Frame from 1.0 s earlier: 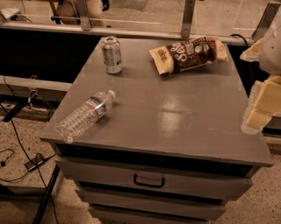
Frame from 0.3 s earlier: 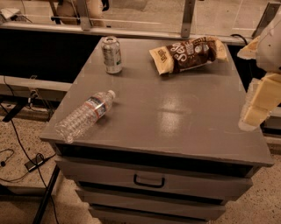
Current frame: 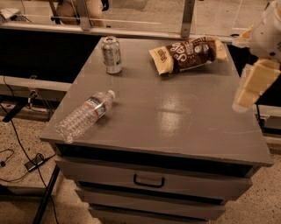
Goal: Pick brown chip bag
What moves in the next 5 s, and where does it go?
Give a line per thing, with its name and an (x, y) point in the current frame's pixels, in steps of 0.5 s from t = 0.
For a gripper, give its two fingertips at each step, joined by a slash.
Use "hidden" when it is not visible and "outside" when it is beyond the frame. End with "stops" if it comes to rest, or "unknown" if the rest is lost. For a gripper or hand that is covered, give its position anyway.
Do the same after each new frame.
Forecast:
brown chip bag: (188, 55) (188, 55) (188, 55) (188, 55) (188, 55) (188, 55) (188, 56) (186, 56) (186, 55) (189, 49) (192, 43)
robot gripper: (238, 109)/(233, 43) (219, 81)/(223, 27) (207, 61)/(217, 25) (205, 61)/(214, 27) (198, 63)/(208, 31) (191, 67)/(201, 39) (187, 72)/(196, 45) (187, 70)/(193, 51) (188, 67)/(191, 54) (191, 60)/(194, 47) (193, 53)/(197, 40)

